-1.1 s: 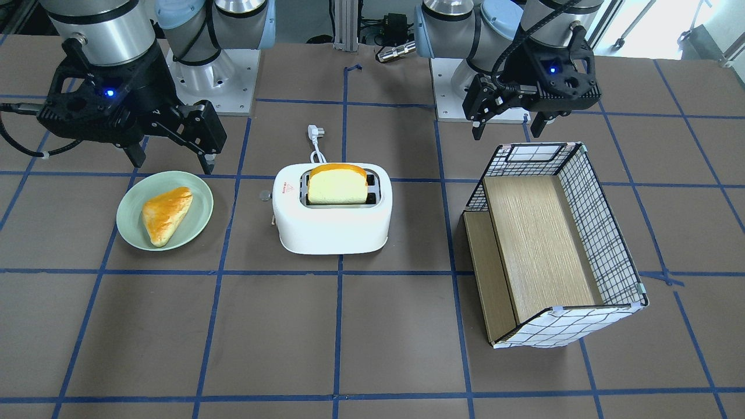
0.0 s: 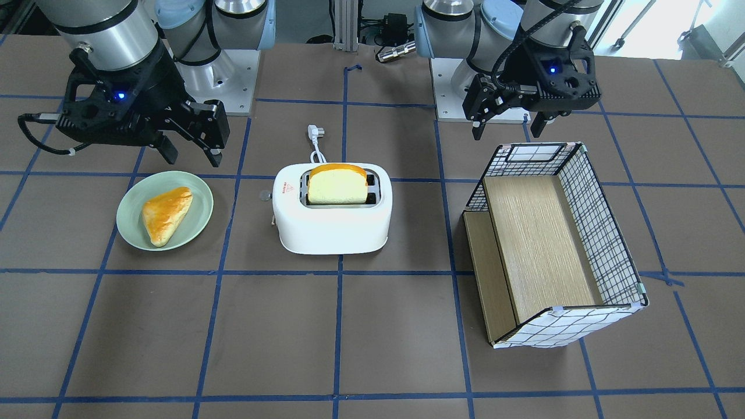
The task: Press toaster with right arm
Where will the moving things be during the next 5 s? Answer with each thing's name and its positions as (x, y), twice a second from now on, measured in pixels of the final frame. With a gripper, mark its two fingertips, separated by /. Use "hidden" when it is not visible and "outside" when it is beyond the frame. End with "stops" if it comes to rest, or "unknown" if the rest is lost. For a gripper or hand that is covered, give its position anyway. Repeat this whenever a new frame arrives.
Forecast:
robot's right gripper: (219, 162)/(170, 158) (210, 147)/(210, 147) (216, 146)/(216, 146) (235, 163)/(235, 163) (251, 183)/(251, 183) (262, 191)/(262, 191) (265, 194)/(265, 194) (265, 200)/(265, 200) (265, 205)/(265, 206) stops

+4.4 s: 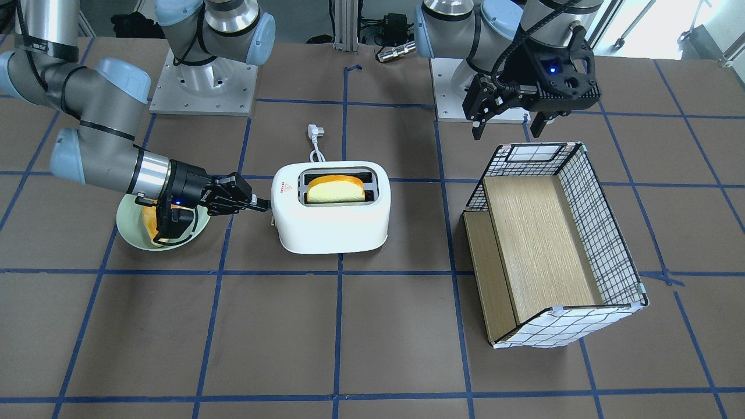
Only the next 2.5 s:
robot's right gripper: (266, 206)/(266, 206) (265, 209)/(265, 209) (260, 208)/(260, 208) (232, 198)/(231, 199) (184, 172)/(151, 171) (171, 156)/(113, 148)

